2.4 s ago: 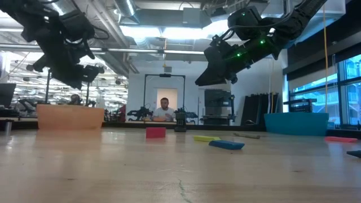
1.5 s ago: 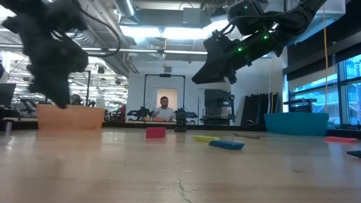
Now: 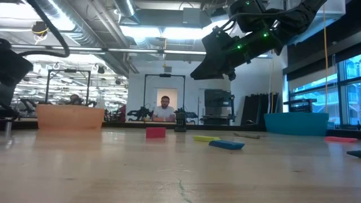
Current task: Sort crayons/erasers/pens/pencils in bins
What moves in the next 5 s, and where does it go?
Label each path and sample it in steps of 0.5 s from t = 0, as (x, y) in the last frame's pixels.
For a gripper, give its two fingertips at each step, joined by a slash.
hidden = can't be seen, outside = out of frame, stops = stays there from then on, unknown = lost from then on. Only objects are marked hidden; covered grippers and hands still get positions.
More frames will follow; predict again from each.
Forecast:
red pencil: hidden (27, 126) (65, 105) (76, 94) hidden hidden hidden hidden hidden hidden hidden
robot's left gripper: outside (35, 134)/(35, 134) (93, 95)/(93, 96) (90, 87)/(91, 88) (89, 92)/(91, 93) (115, 85)/(119, 85) (167, 82)/(168, 80) (191, 87)/(191, 86) (213, 87)/(212, 86) (199, 99)/(198, 98) (198, 99)/(197, 100)
robot's right gripper: (191, 76)/(194, 78) (192, 77)/(194, 78) (192, 78)/(194, 79) (195, 80)/(198, 81) (202, 90)/(205, 90) (201, 84)/(203, 84) (205, 84)/(207, 84) (207, 76)/(209, 76) (210, 78)/(213, 79) (213, 76)/(216, 77) (217, 81)/(220, 82)

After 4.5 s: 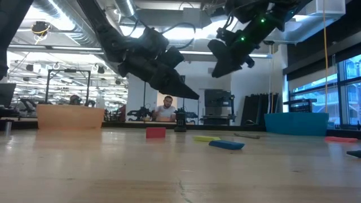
robot's left gripper: (199, 99)/(198, 98) (198, 99)/(197, 100) (201, 98)/(197, 98) (205, 96)/(201, 96) (218, 78)/(214, 77) (225, 98)/(220, 96) (212, 121)/(212, 120) (237, 94)/(236, 93) (261, 111)/(258, 110) (253, 111)/(248, 111) (249, 124)/(244, 125)
robot's right gripper: (213, 76)/(216, 77) (217, 81)/(220, 82) (217, 81)/(220, 82) (213, 80)/(216, 81) (253, 85)/(256, 85) (274, 100)/(277, 100) (270, 102)/(272, 101) (281, 103)/(283, 101) (298, 102)/(299, 100) (302, 105)/(303, 103) (301, 105)/(302, 103)

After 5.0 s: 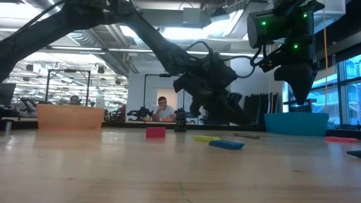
gray crayon: (247, 136) (251, 136) (255, 135) (257, 135) (243, 134) (217, 133) (202, 131) (195, 131) (192, 130) stops
robot's left gripper: (249, 124)/(244, 125) (243, 134)/(239, 135) (238, 139)/(235, 139) (261, 122)/(263, 121) (257, 133)/(262, 136) (237, 118)/(243, 118) (220, 124)/(225, 125) (193, 120)/(197, 122) (195, 121)/(199, 122) (184, 128)/(186, 128) (184, 128)/(186, 129)
robot's right gripper: (301, 105)/(302, 103) (298, 104)/(300, 103) (293, 103)/(295, 101) (310, 113)/(311, 110) (313, 114)/(314, 111) (308, 113)/(309, 109) (303, 112)/(304, 109) (300, 113)/(301, 110) (299, 114)/(300, 111) (298, 115)/(299, 112) (296, 115)/(298, 112)

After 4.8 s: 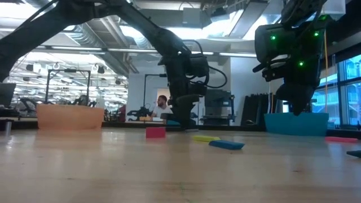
gray crayon: (192, 130) (192, 130) (193, 131) (195, 131) (199, 131) (201, 131) (201, 131) (199, 131) (194, 131) (197, 131) (198, 118)
robot's left gripper: (184, 128)/(186, 129) (182, 128)/(184, 129) (186, 128)/(190, 129) (187, 130)/(190, 132) (196, 119)/(198, 121) (209, 117)/(213, 117) (195, 124)/(203, 126) (196, 129)/(204, 129) (184, 131)/(190, 133) (184, 136)/(187, 137) (188, 130)/(188, 130)
robot's right gripper: (296, 115)/(298, 112) (296, 115)/(298, 112) (297, 116)/(298, 113) (293, 114)/(294, 111) (292, 113)/(293, 110) (291, 110)/(293, 107) (289, 103)/(291, 100) (288, 100)/(290, 98) stops

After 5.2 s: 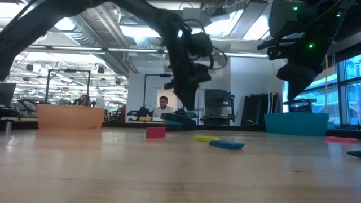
gray crayon: (196, 109) (157, 87) hidden hidden hidden hidden hidden hidden hidden hidden hidden
dark green crayon: (355, 154) (355, 154) (355, 154) (355, 154) (355, 154) (355, 154) (355, 154) (354, 154) (335, 143) (277, 99) (241, 76)
robot's left gripper: (190, 113)/(191, 113) (153, 88)/(154, 88) (93, 95)/(93, 95) (78, 103)/(84, 104) (149, 91)/(151, 90) (191, 83)/(191, 81) (201, 59)/(203, 58) (192, 70)/(194, 70) (190, 72)/(192, 72) (193, 70)/(195, 70) (198, 71)/(197, 70)
robot's right gripper: (290, 99)/(292, 97) (286, 97)/(289, 95) (284, 95)/(286, 93) (269, 93)/(272, 92) (248, 92)/(251, 95) (317, 110)/(314, 118) outside outside (334, 154)/(334, 154) (264, 91)/(264, 92) (228, 72)/(229, 73)

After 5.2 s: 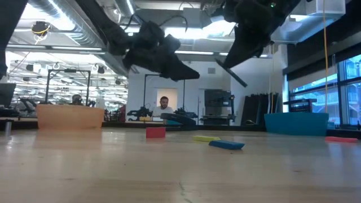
dark green crayon: (231, 73) (214, 61) (204, 53) (201, 50) (201, 54) (158, 83) hidden hidden hidden hidden hidden
robot's left gripper: (199, 76)/(198, 75) (208, 71)/(204, 69) (215, 63)/(211, 62) (213, 63)/(211, 62) (210, 65)/(210, 65) (164, 97)/(164, 97) (112, 97)/(112, 97) (84, 102)/(84, 102) (74, 106)/(78, 108) (99, 104)/(102, 107) (139, 97)/(140, 98)
robot's right gripper: (224, 68)/(224, 69) (208, 57)/(209, 57) (197, 43)/(198, 44) (198, 45)/(199, 45) (204, 52)/(207, 54) (229, 72)/(238, 71) (236, 78)/(244, 75) (239, 96)/(246, 93) (240, 99)/(247, 96) (240, 102)/(247, 99) (236, 101)/(243, 101)

